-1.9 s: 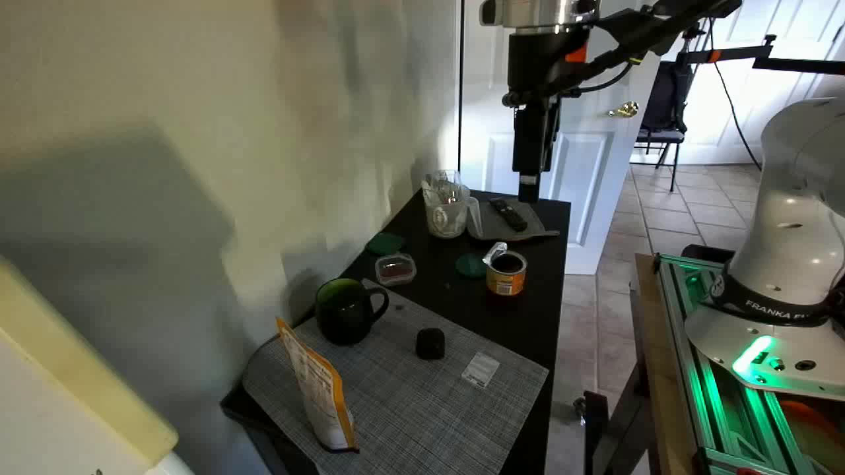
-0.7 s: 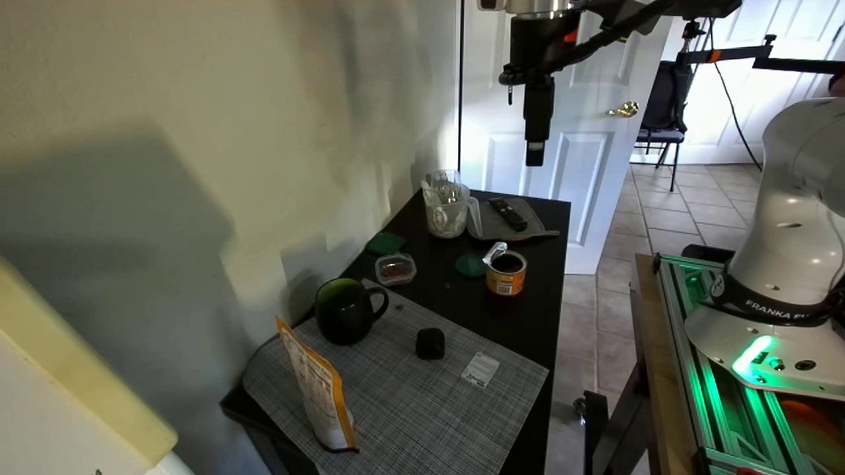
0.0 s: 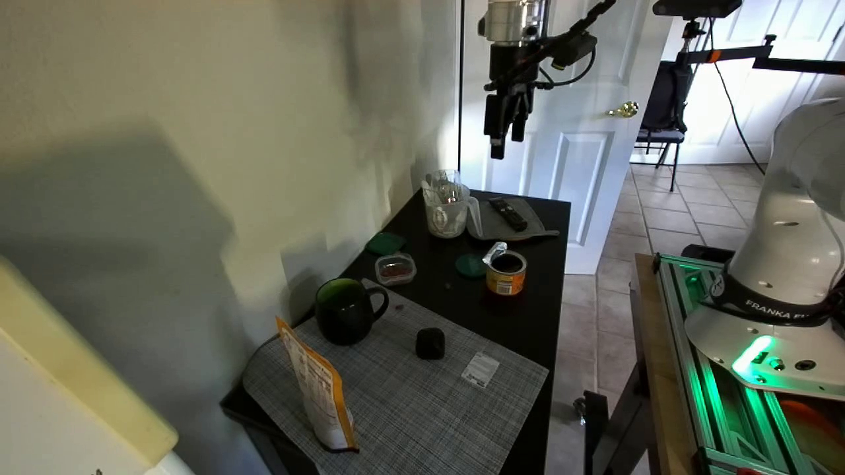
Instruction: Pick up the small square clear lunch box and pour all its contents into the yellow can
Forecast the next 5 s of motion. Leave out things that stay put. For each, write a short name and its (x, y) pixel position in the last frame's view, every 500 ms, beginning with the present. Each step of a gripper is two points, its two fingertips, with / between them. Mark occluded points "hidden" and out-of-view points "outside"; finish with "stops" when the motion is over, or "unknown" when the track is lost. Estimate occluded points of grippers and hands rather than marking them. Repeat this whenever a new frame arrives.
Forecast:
gripper: (516, 142)/(498, 159) (509, 156)/(486, 169) (481, 179)/(445, 186) (468, 206)/(436, 218) (443, 221)/(411, 236) (438, 224)/(406, 238) (434, 237)/(407, 251) (422, 246)/(396, 260) (417, 255)/(402, 263) (410, 259)/(407, 261) (409, 257)/(406, 259)

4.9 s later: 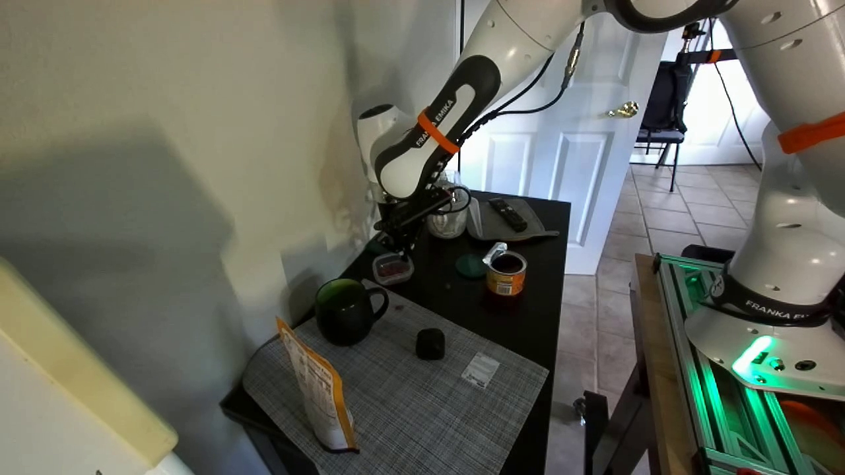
small clear square lunch box: (392, 268) (407, 262) (448, 245) (497, 210) (518, 214) (535, 223) (531, 225) (524, 226) (529, 224) (528, 219) (527, 218)
gripper: (409, 257)/(406, 259) (423, 250)/(419, 252) (466, 234)/(462, 236) (514, 197)/(511, 199) (546, 191)/(543, 193) (548, 207)/(545, 210) (546, 204)/(543, 208) (533, 209)/(530, 212) (545, 204)/(542, 207) (541, 194)/(539, 198) (534, 192)/(532, 196)

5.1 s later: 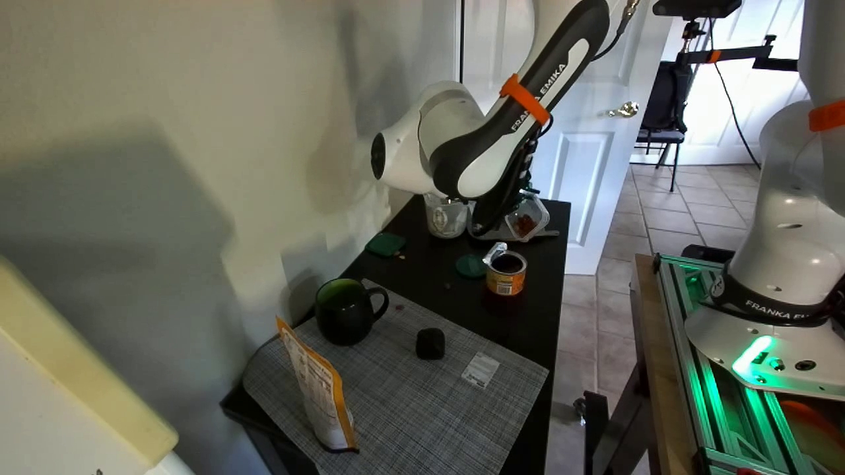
small clear square lunch box: (527, 218) (528, 214) (519, 212) (516, 212) (514, 212) (514, 212) (517, 211) (521, 209) (523, 206) stops
gripper: (534, 191)/(532, 195) (533, 186)/(532, 190) (521, 184)/(520, 189) (516, 185)/(515, 189) (511, 184)/(510, 188) (510, 183)/(510, 187) (512, 182)/(512, 187) (515, 179)/(516, 184) (516, 176)/(517, 180) stops

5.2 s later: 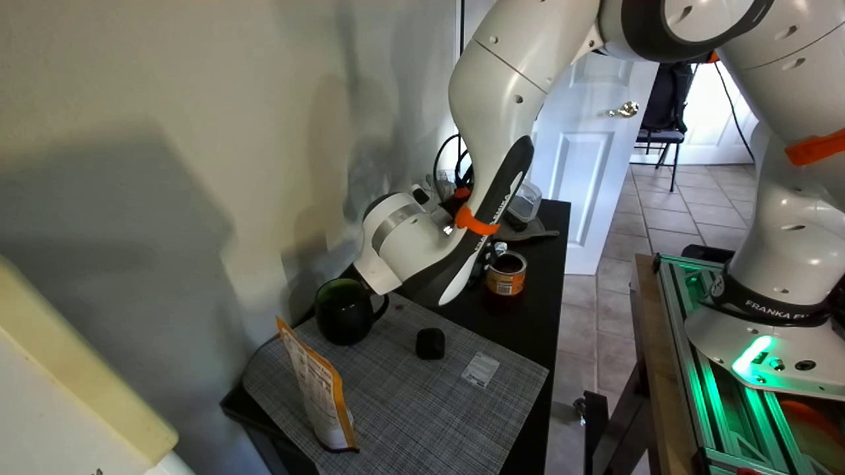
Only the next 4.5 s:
small clear square lunch box: (520, 201) (511, 203) (518, 199) (518, 209) (485, 212) (451, 215) (422, 221) (410, 240) (399, 259) (398, 266)
gripper: (512, 173)/(513, 177) (508, 175)/(508, 179) (526, 171)/(524, 176) (535, 186)/(532, 190) (507, 182)/(503, 185) (482, 193)/(478, 195) (444, 220)/(440, 221) (431, 246)/(427, 247) (421, 256)/(417, 257) (425, 259)/(413, 262)

